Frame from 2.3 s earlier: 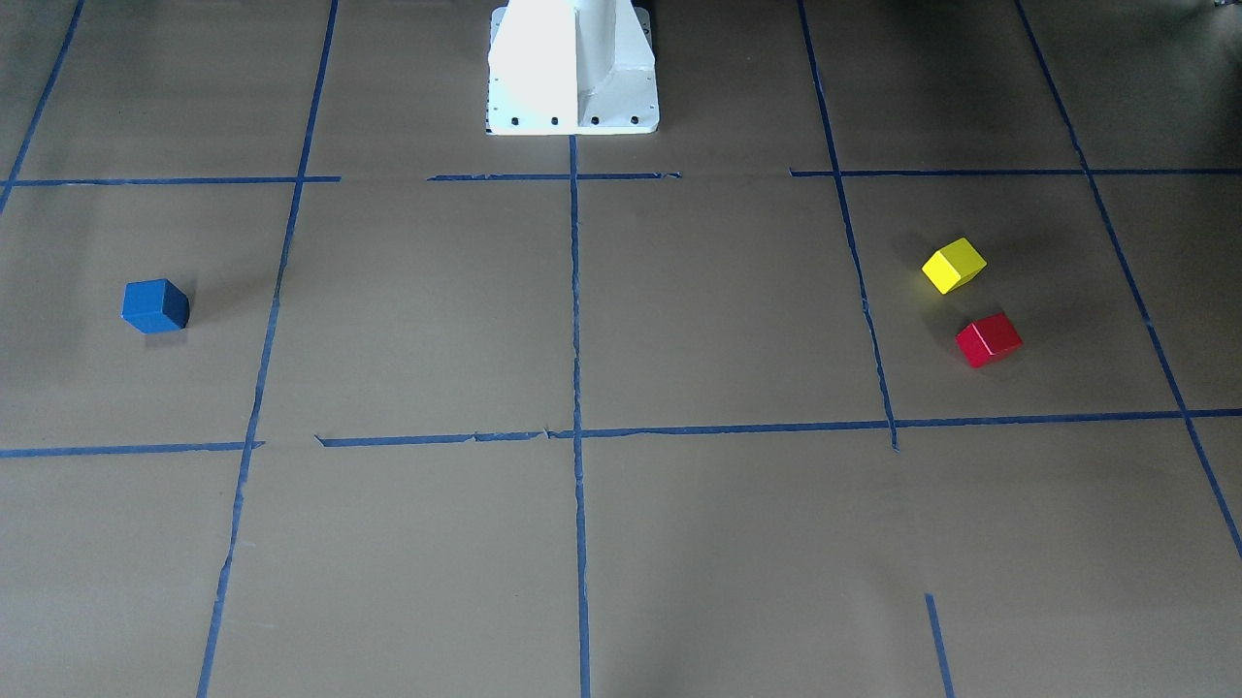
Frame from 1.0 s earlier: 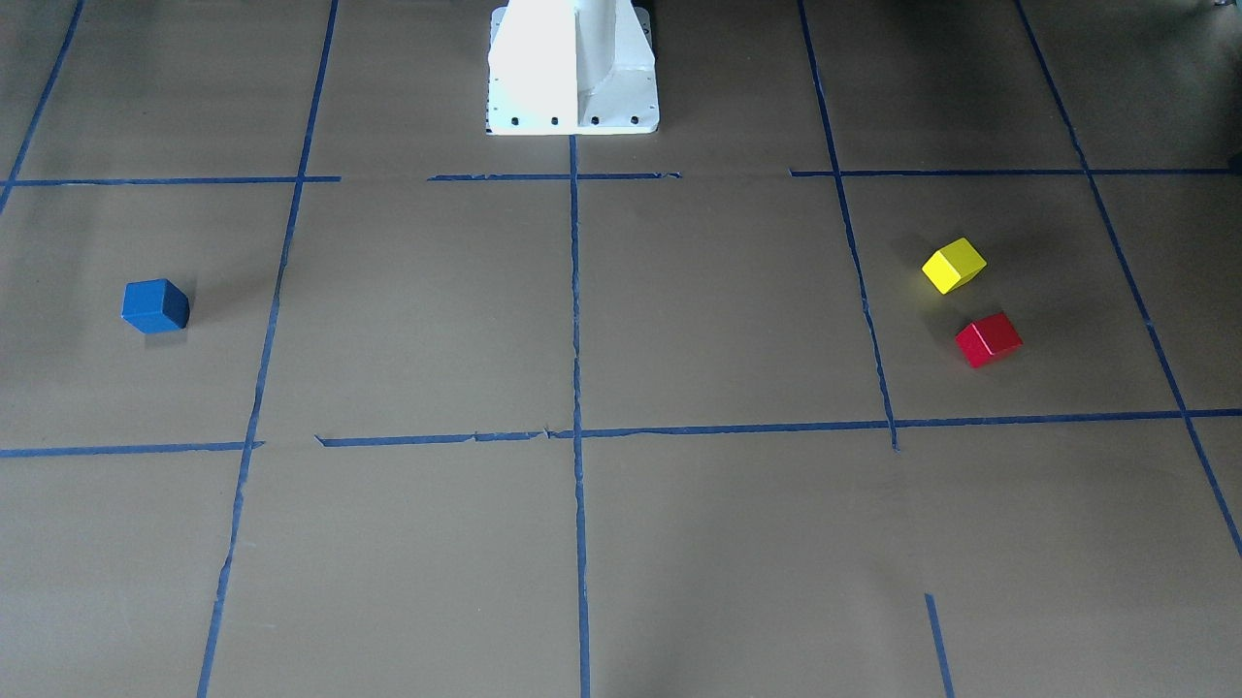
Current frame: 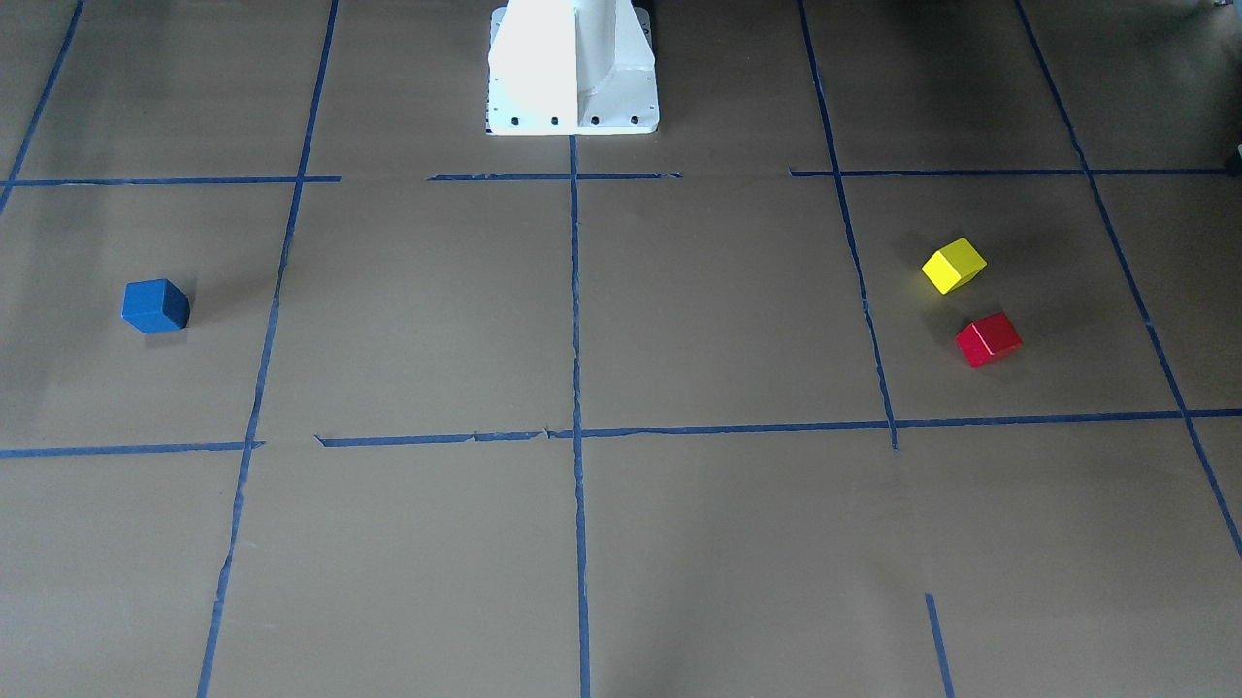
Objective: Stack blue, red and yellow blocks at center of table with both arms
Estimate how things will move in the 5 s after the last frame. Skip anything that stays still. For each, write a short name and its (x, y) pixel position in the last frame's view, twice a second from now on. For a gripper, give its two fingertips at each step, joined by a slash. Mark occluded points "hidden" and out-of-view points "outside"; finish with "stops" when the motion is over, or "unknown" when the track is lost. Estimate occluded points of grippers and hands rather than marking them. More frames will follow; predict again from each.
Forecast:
blue block: (155, 304) (155, 304) (155, 304) (166, 306) (197, 310) (228, 315) (351, 314) (520, 311) (582, 308) stops
robot's right gripper: outside (57, 259)/outside (154, 274)/(84, 287) (176, 297)/(107, 307) (189, 303)/(125, 312) (246, 314)/(205, 322) (459, 300)/(419, 303) (586, 312)/(547, 309) (599, 309)/(561, 306) (602, 308)/(562, 306) (616, 304)/(549, 306)

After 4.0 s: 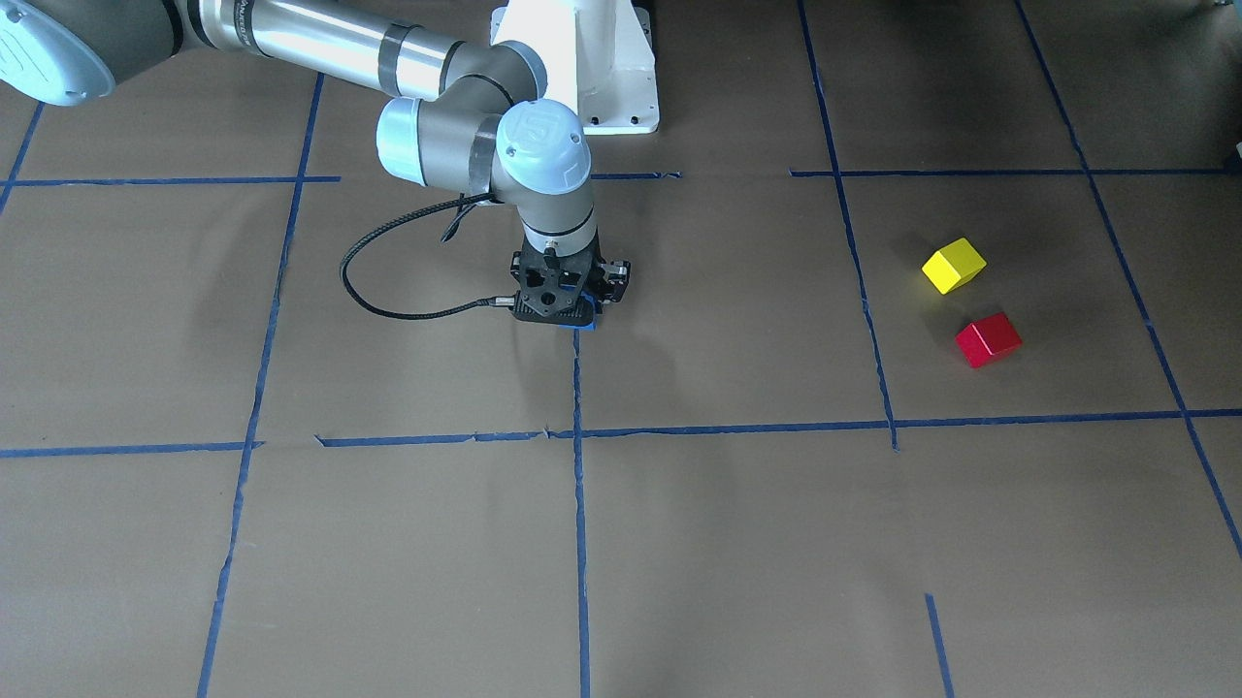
red block: (988, 339) (988, 339) (988, 339) (988, 339) (988, 339) (988, 339) (988, 339) (989, 339) (989, 339) (983, 345) (933, 345)
robot's left gripper: outside/(1228, 170) outside/(1228, 170) outside/(1227, 170) outside/(1186, 193) (1152, 253)/(1089, 257) (1074, 303)/(1014, 316) (1042, 317)/(983, 332) (1036, 334)/(978, 349) (1016, 331)/(959, 346) (989, 336)/(955, 345) (943, 355)/(906, 361)
robot's right gripper: (599, 309)/(561, 306) (602, 308)/(562, 306) (616, 304)/(549, 306) (556, 302)/(482, 306) (392, 280)/(318, 290) (332, 274)/(257, 286) stops

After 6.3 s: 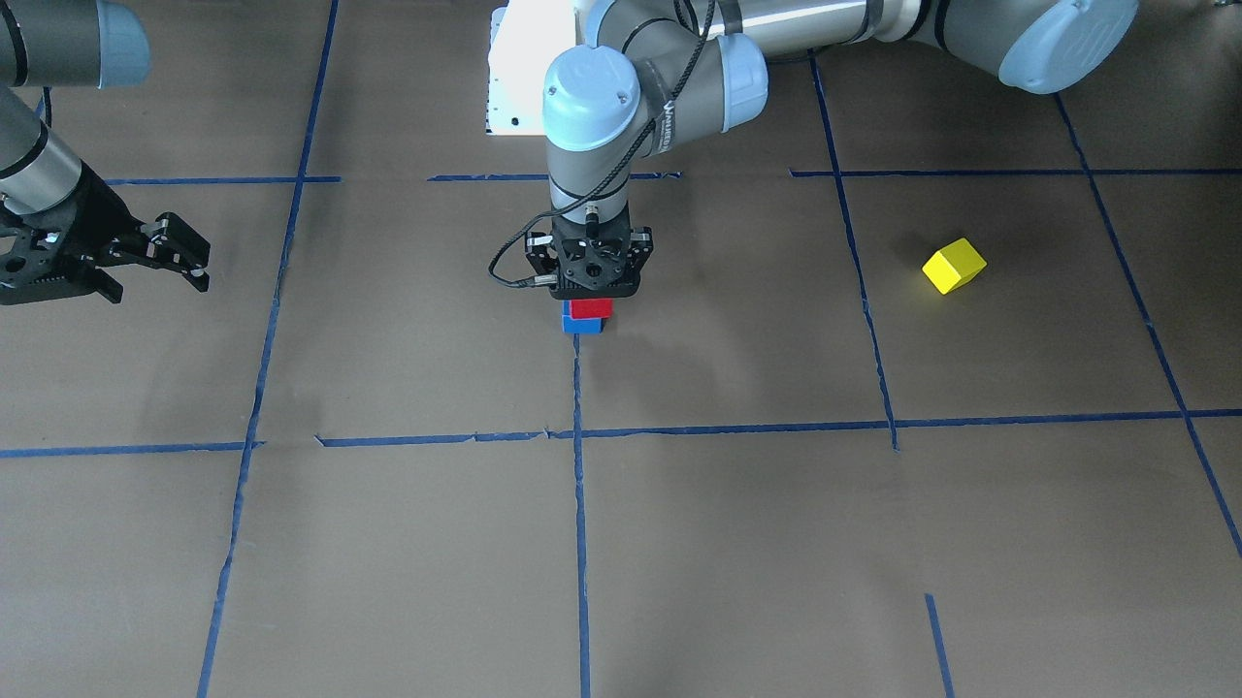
robot's left gripper: (603, 291)/(562, 293) (603, 291)/(562, 293) (599, 288)/(559, 289) (601, 287)/(561, 289) (600, 285)/(560, 287) (598, 285)/(558, 286) (598, 285)/(558, 287) (597, 287)/(557, 288) (604, 279)/(536, 280) (643, 259)/(566, 257) (811, 211)/(737, 200)

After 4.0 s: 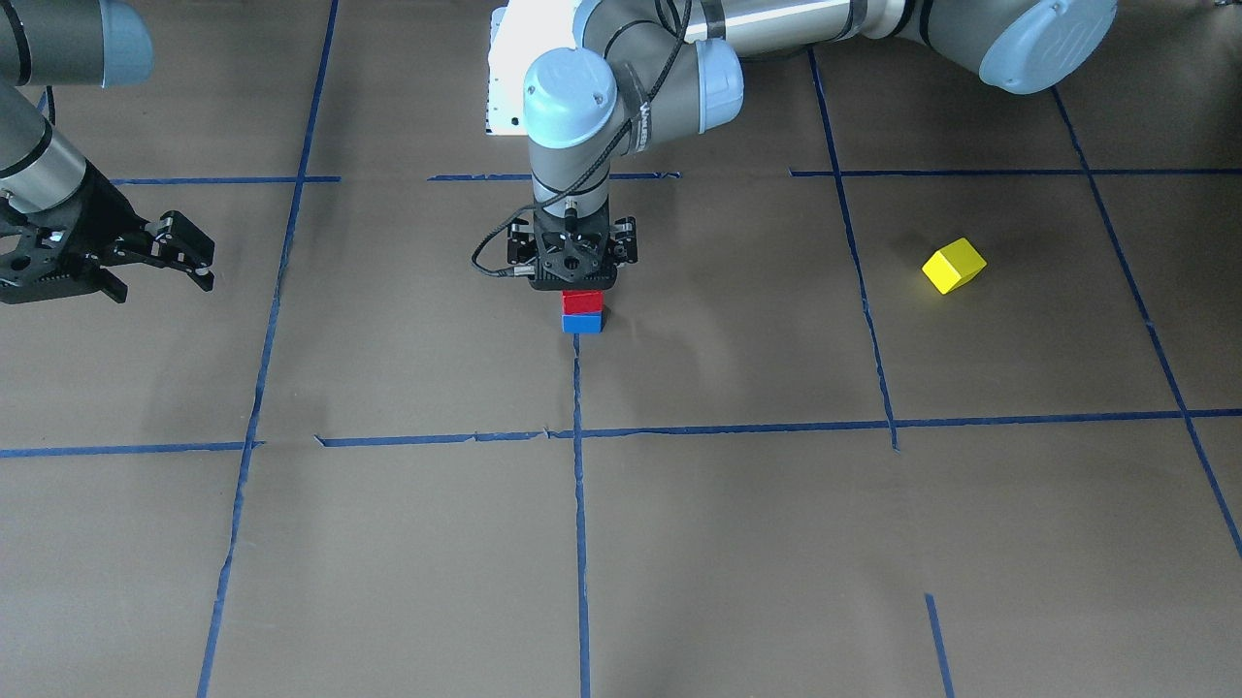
yellow block: (953, 266) (953, 266) (953, 266) (953, 266) (953, 266) (953, 266) (953, 266) (953, 266) (913, 263) (873, 260) (801, 257)
robot's left gripper: (604, 279)/(536, 280) (643, 259)/(566, 257) (811, 211)/(737, 200) (940, 197)/(870, 197) (958, 214)/(899, 229) (976, 237)/(924, 255) (984, 247)/(933, 267) (983, 257)/(933, 277) (981, 263)/(932, 284) (935, 267)/(905, 278) (802, 262)/(766, 270)

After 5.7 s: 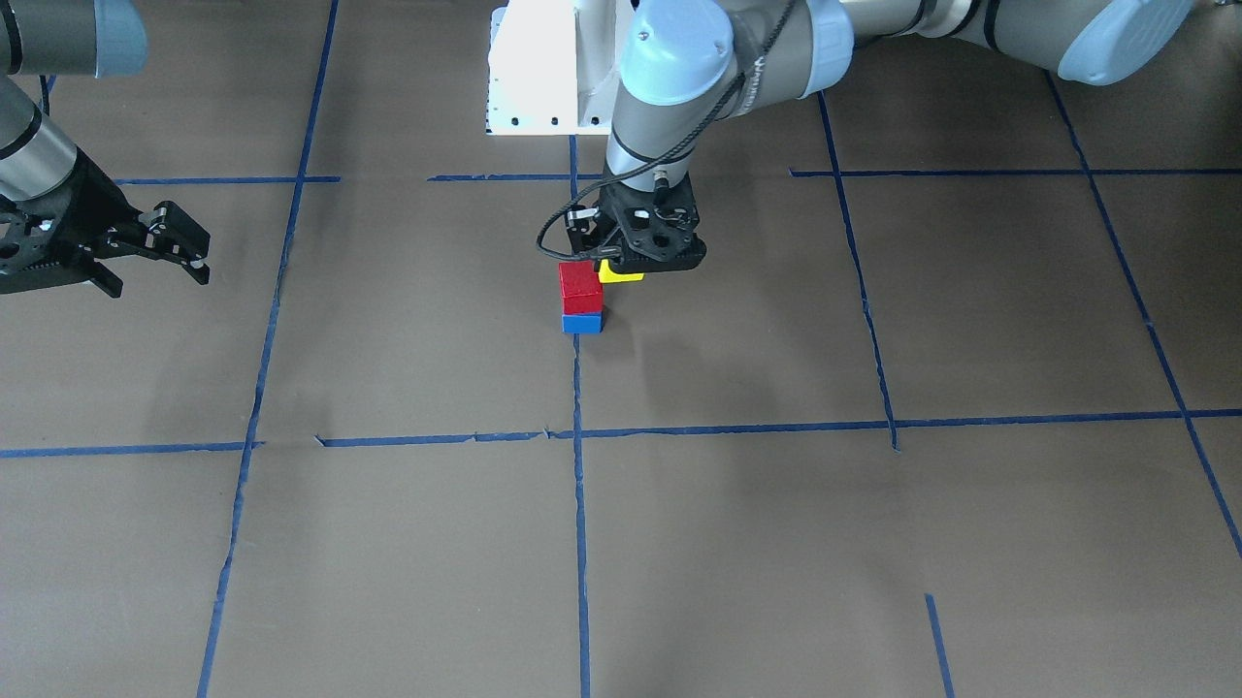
yellow block: (619, 256) (591, 262) (581, 264) stops
robot's left gripper: (642, 268)/(599, 271) (606, 275)/(562, 280) (600, 277)/(557, 281) (597, 276)/(555, 280) (597, 276)/(554, 280) (599, 276)/(553, 281) (604, 277)/(552, 282) (641, 254)/(564, 257) (804, 220)/(728, 210) (1049, 226)/(969, 208) (1234, 214)/(1158, 188)
robot's right gripper: (202, 278)/(121, 291) (201, 278)/(120, 290) (202, 278)/(121, 290) (202, 279)/(121, 291) (201, 280)/(120, 292) (200, 281)/(119, 292) (201, 281)/(120, 292) (192, 282)/(110, 294) (86, 296)/outside outside outside

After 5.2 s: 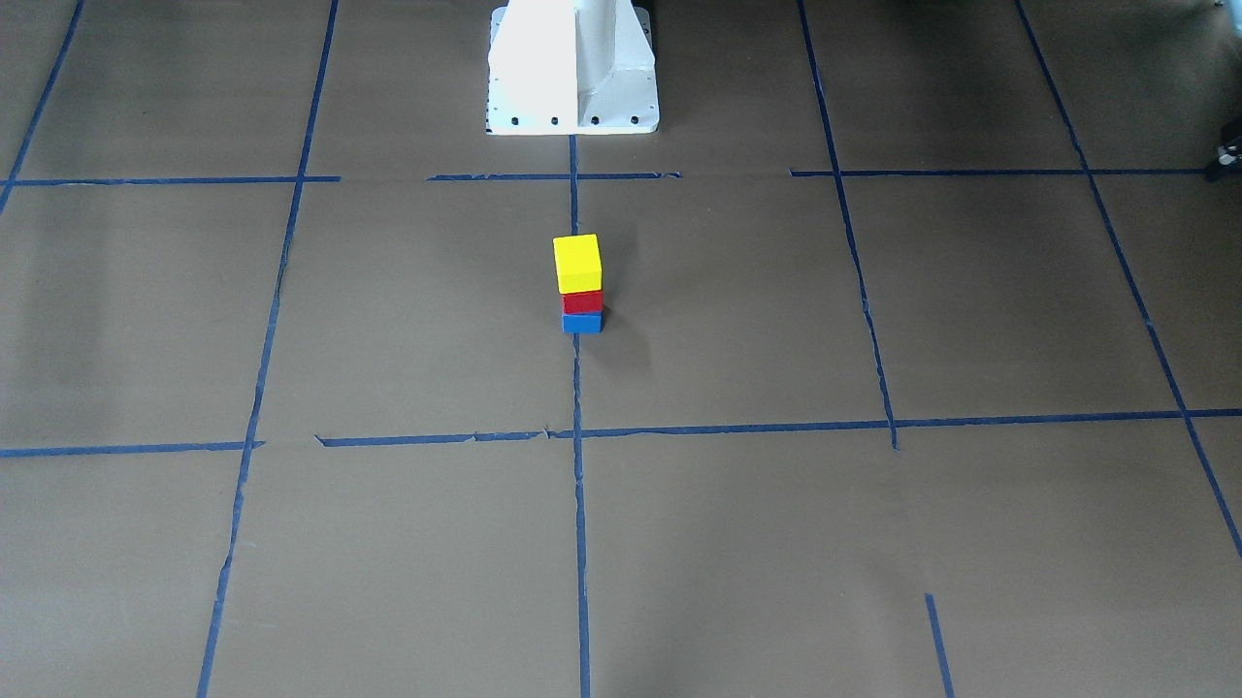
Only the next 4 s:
robot's left gripper: outside/(1204, 180) outside outside outside stops

